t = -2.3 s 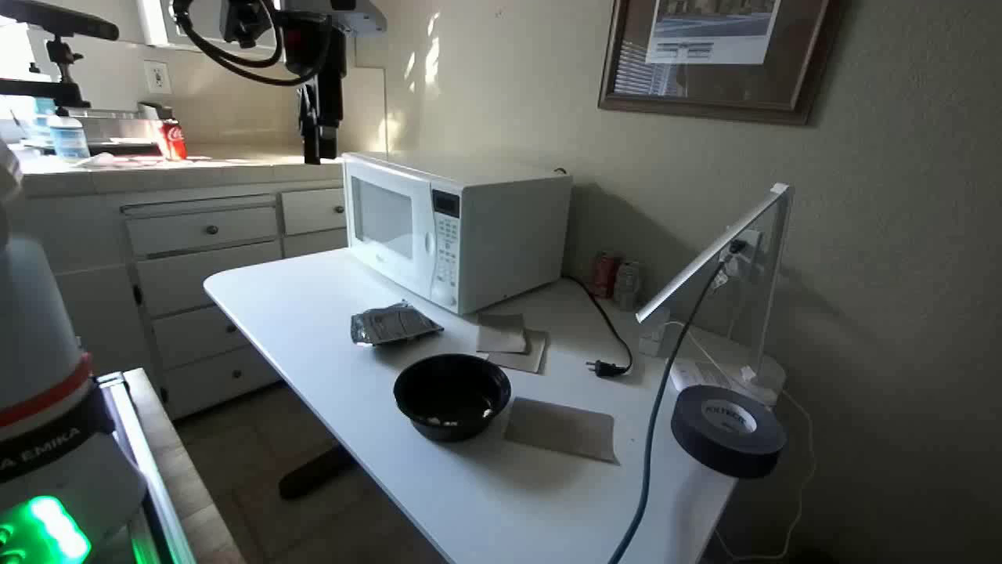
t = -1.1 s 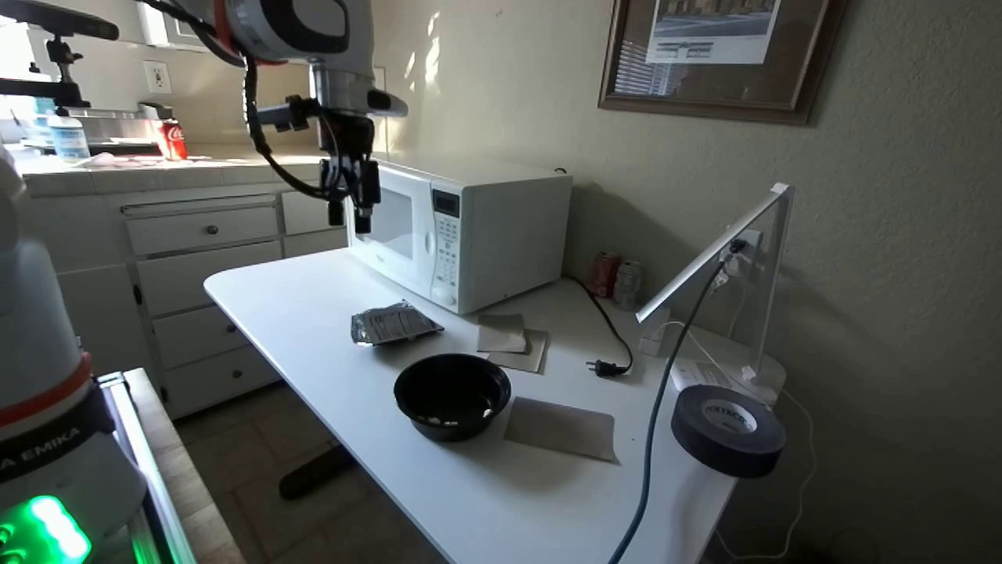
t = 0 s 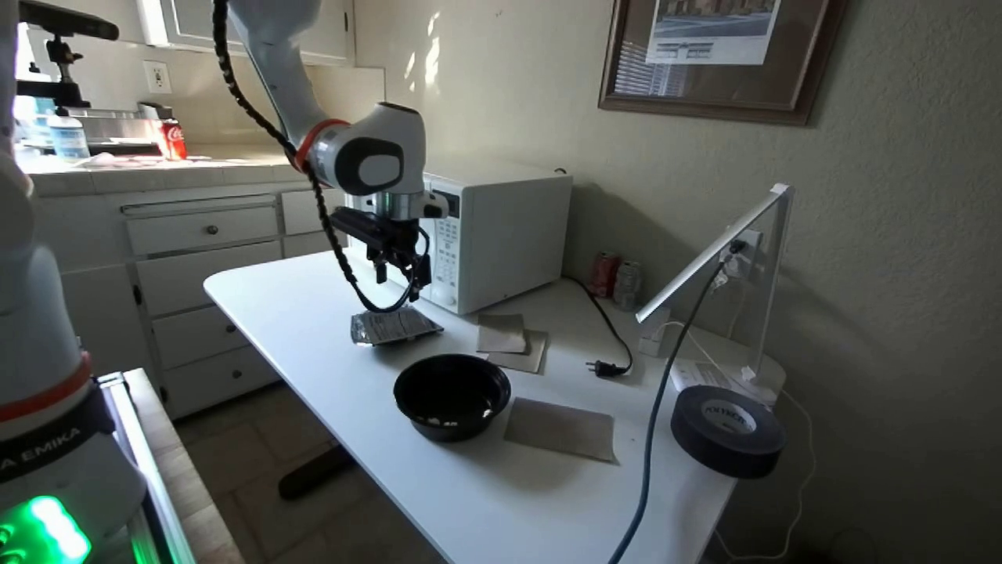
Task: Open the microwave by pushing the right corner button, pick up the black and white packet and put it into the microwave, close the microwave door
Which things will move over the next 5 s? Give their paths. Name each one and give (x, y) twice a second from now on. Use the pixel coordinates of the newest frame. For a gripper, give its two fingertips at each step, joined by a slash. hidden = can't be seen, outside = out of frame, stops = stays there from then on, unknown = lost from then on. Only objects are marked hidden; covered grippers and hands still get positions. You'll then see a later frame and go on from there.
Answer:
white microwave door: (388, 226) (388, 226) (388, 226) (388, 226) (388, 226) (388, 226) (388, 226) (388, 226) (388, 226) (388, 226) (351, 227)
gripper: (414, 299)/(383, 283) (417, 300)/(387, 284) (424, 300)/(395, 284) (430, 307)/(404, 290) (429, 310)/(417, 302) (429, 307)/(429, 306) (434, 304)/(433, 304) (437, 302)/(437, 302) stops

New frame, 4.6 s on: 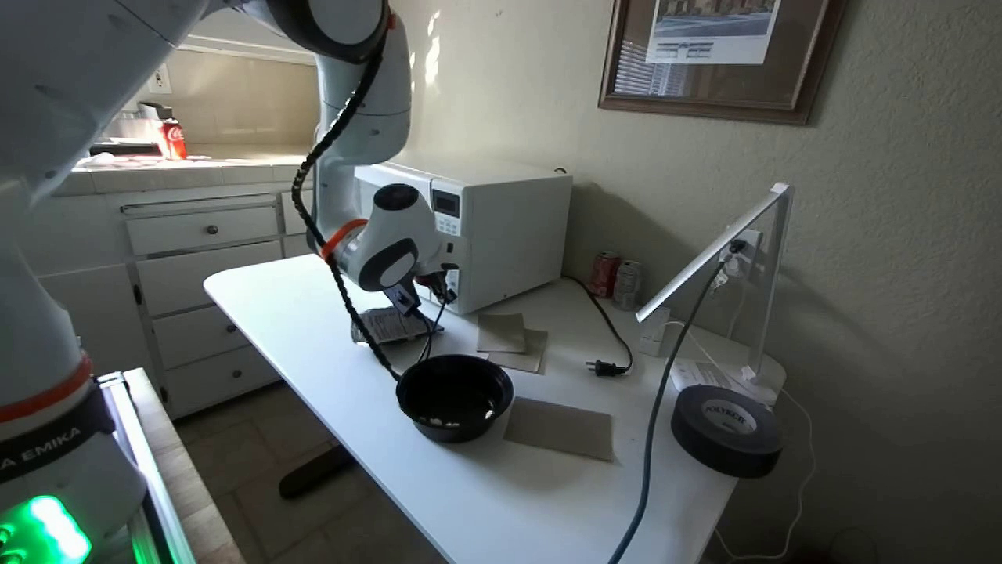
white microwave door: (388, 226) (341, 227) (294, 229) (265, 218) (258, 213) stops
black and white packet: (394, 324) (394, 324) (394, 324) (394, 324) (394, 324) (394, 324) (396, 328) (397, 326) (394, 321) (377, 288) (374, 262)
gripper: (443, 300)/(443, 300) (444, 299)/(444, 299) (446, 301)/(443, 297) (456, 293)/(439, 278) (455, 293)/(431, 273) (423, 313)/(399, 294) (407, 322)/(392, 311) (399, 317)/(398, 316) (394, 308)/(393, 308) (375, 275)/(375, 275) (371, 250)/(371, 249)

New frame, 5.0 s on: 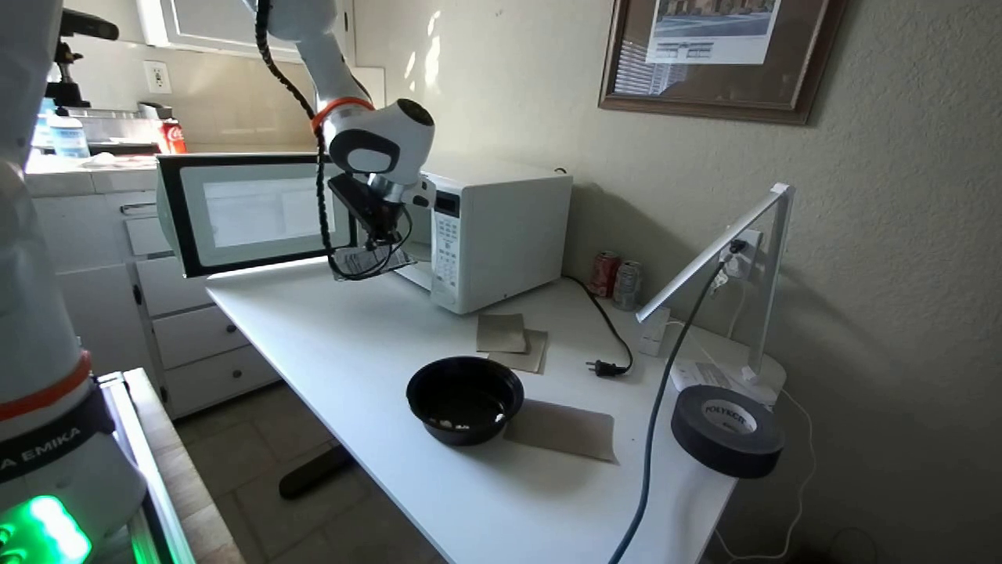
black and white packet: (374, 262) (376, 259) (374, 244) (378, 239) (386, 235) (396, 235) (401, 234) stops
gripper: (371, 250)/(371, 249) (372, 250)/(372, 250) (372, 233)/(372, 233) (375, 227)/(375, 227) (388, 227)/(387, 227) (395, 230)/(395, 229) (400, 228)/(400, 228) (404, 226)/(404, 226) (408, 234)/(406, 227) (410, 242)/(402, 220) (401, 251)/(391, 224)

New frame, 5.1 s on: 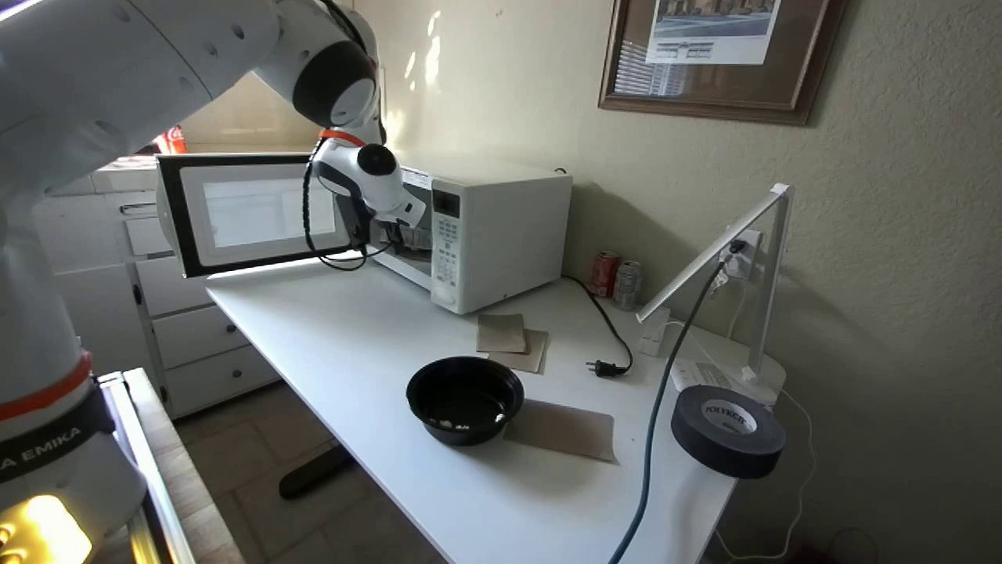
gripper: (400, 249)/(389, 223) (379, 236)/(360, 211) (358, 203)/(328, 182) (329, 156)/(290, 139) (308, 147)/(267, 132) (296, 134)/(254, 123) (266, 129)/(226, 121) (253, 134)/(230, 131) (234, 144)/(232, 144) (241, 152)/(240, 152) (255, 161)/(254, 161)

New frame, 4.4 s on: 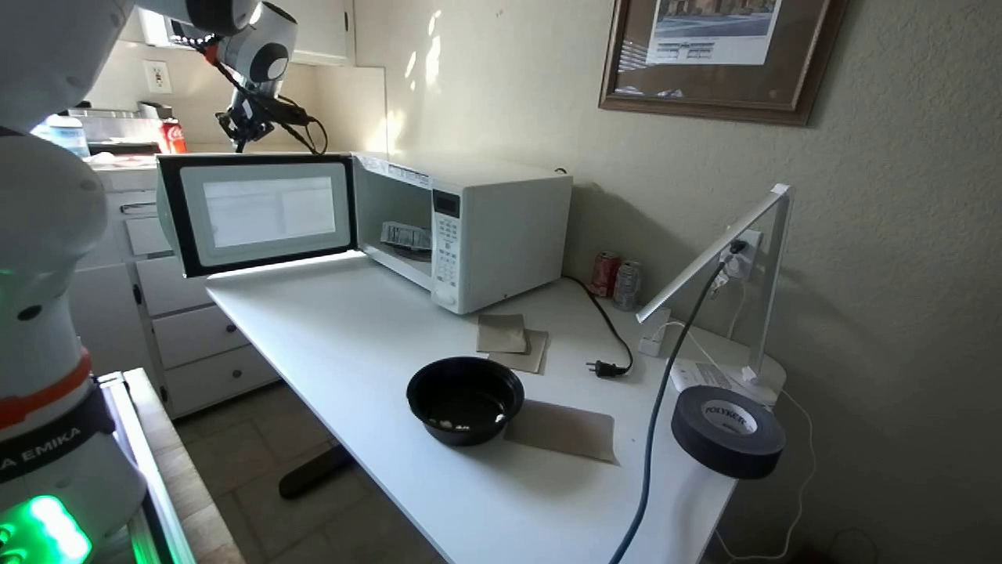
white microwave door: (257, 211) (266, 217) (275, 222) (290, 227) (318, 231) (347, 232) (354, 232) (341, 232) (337, 233) (359, 232) (373, 230)
gripper: (239, 151)/(239, 151) (252, 159)/(251, 159) (266, 164)/(266, 164) (287, 166)/(287, 166) (309, 168)/(309, 168) (335, 164)/(335, 164) (336, 161)/(336, 161) (314, 173)/(313, 173) (308, 196)/(308, 196) (336, 204)/(335, 204) (367, 197)/(367, 197)

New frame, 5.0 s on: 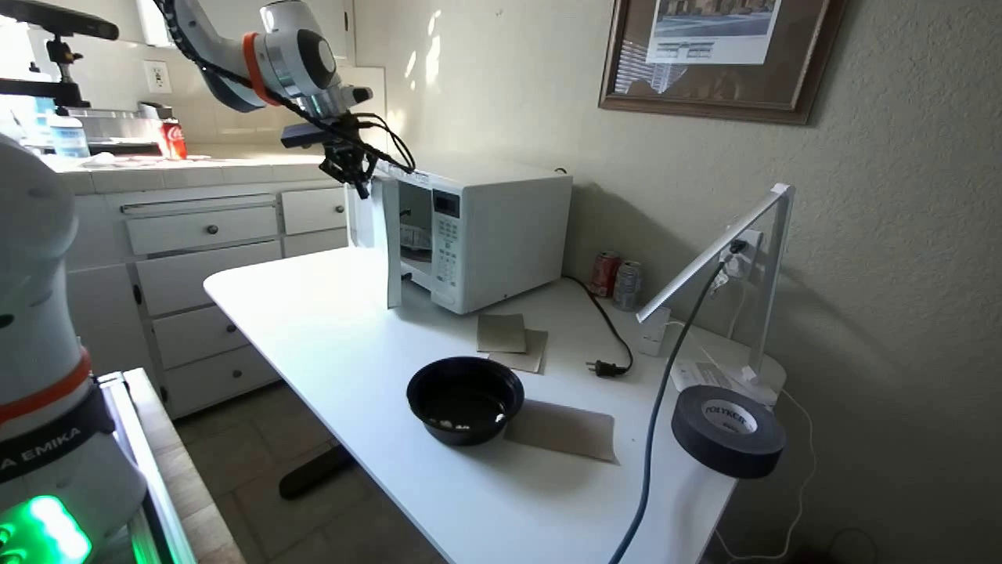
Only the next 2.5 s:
gripper: (367, 197)/(367, 197) (387, 195)/(387, 195) (404, 194)/(404, 194) (404, 193)/(402, 193) (399, 177)/(378, 179) (382, 145)/(344, 150)

